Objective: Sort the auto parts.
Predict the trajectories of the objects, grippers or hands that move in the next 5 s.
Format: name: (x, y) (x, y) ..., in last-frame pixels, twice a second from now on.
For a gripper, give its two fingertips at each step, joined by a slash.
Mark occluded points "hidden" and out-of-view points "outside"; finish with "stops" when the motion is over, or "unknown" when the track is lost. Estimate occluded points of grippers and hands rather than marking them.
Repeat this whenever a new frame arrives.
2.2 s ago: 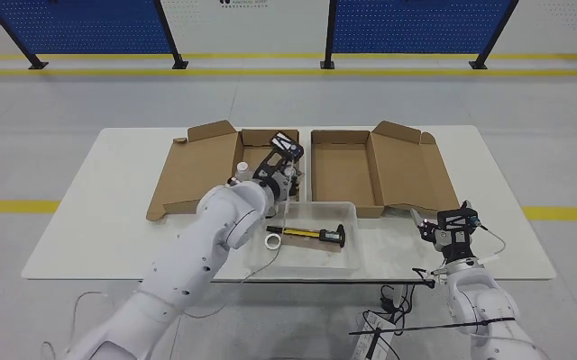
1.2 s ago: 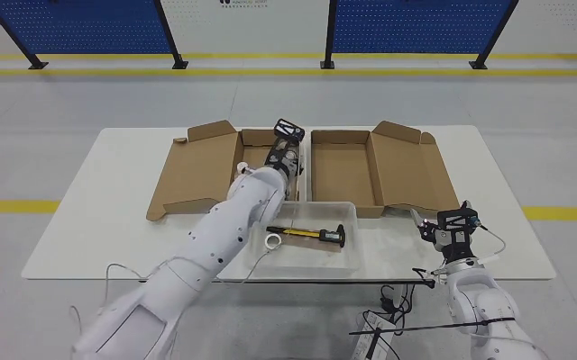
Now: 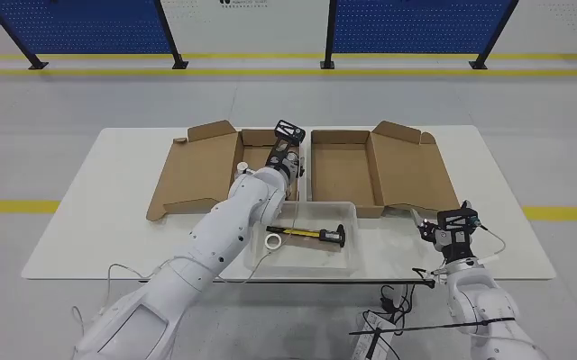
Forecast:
small spray can: (292, 170) (286, 167) (288, 173) (289, 176) hidden hidden hidden hidden (288, 182) stops
robot's left gripper: (288, 154)/(305, 162) (279, 150)/(296, 157) (282, 160)/(298, 165) (285, 167)/(300, 172) (282, 170)/(301, 177) (274, 162)/(315, 180) (282, 140)/(320, 167) (262, 129)/(306, 158) (213, 126)/(268, 150) (188, 158)/(247, 170) (188, 190)/(246, 202)

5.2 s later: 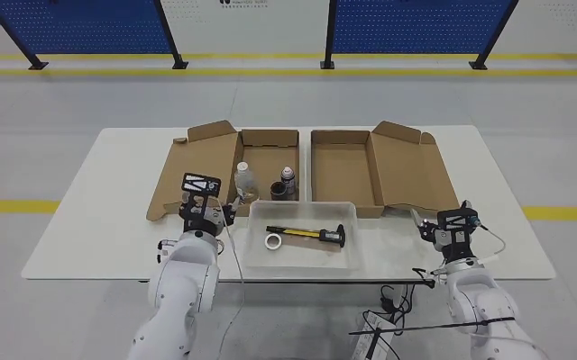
robot's left gripper: (187, 190)/(245, 204) (187, 190)/(245, 203) (178, 194)/(236, 207) (152, 197)/(212, 212) stops
robot's right gripper: (405, 212)/(461, 203) (370, 228)/(422, 203) (334, 265)/(375, 224) (301, 263)/(342, 225) (287, 245)/(333, 218) (287, 241)/(335, 223) (287, 241)/(335, 223) (287, 240)/(334, 219) (290, 238)/(339, 218) (281, 236)/(327, 217) (280, 234)/(326, 216)

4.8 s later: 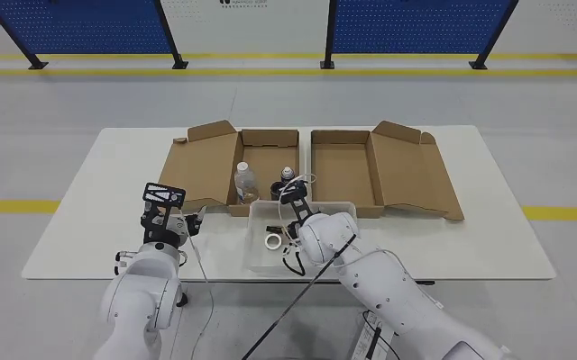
robot's right gripper: (280, 234)/(326, 216) (278, 236)/(323, 216) (273, 238)/(314, 222) (274, 242)/(306, 229) (273, 245)/(294, 235) (273, 245)/(290, 237) (282, 243)/(284, 243) (283, 238)/(284, 238) (287, 236)/(288, 236) (286, 237)/(287, 237) (278, 240)/(279, 240)

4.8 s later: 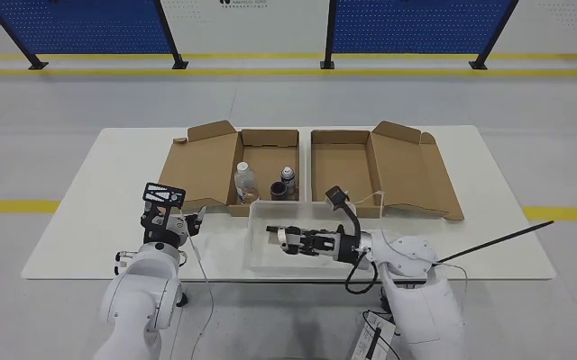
white tape roll: (282, 239) (283, 232) (299, 199) (334, 165) hidden hidden hidden hidden hidden (362, 198) (362, 198)
robot's right gripper: (280, 240)/(280, 240) (276, 240)/(276, 240) (296, 199)/(297, 199) (347, 160)/(348, 160) (364, 174)/(366, 174) (363, 191)/(364, 191) (361, 196)/(365, 195) (350, 185)/(370, 184) (336, 187)/(364, 179) (304, 242)/(337, 218) (306, 246)/(330, 224)

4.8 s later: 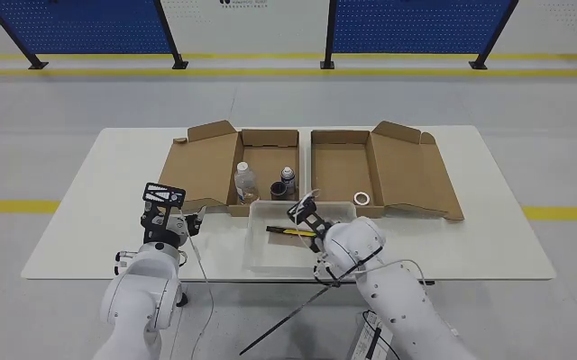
black and yellow caliper: (309, 234) (309, 234) (308, 235) (307, 236) (305, 237) (304, 237) (298, 241) stops
robot's right gripper: (306, 248)/(332, 225) (306, 244)/(327, 224) (306, 246)/(326, 228) (299, 258)/(320, 237) (304, 254)/(327, 233) (304, 255)/(326, 235) (299, 261)/(321, 239) (308, 257)/(324, 241) (309, 258)/(320, 246) (307, 256)/(316, 247) (306, 259)/(316, 251)

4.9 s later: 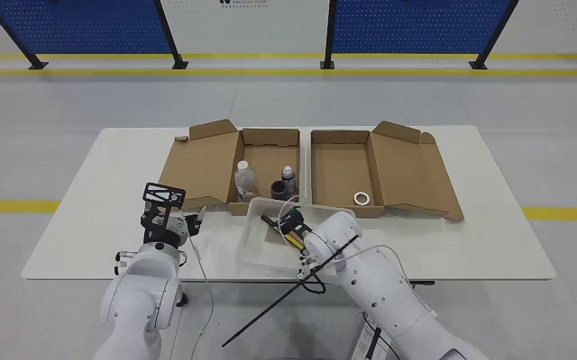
black and yellow caliper: (296, 242) (295, 243) (295, 244) (293, 242) (292, 241) (290, 237) (283, 222) (281, 210) (281, 206) (280, 205) (294, 191)
robot's right gripper: (306, 258)/(316, 250) (304, 262)/(314, 254) (302, 260)/(317, 247) (299, 262)/(314, 247) (299, 259)/(308, 250) (299, 256)/(308, 248) (290, 246)/(300, 239) (280, 233)/(288, 229) (280, 231)/(284, 229) (279, 230)/(284, 228) (282, 222)/(288, 221)

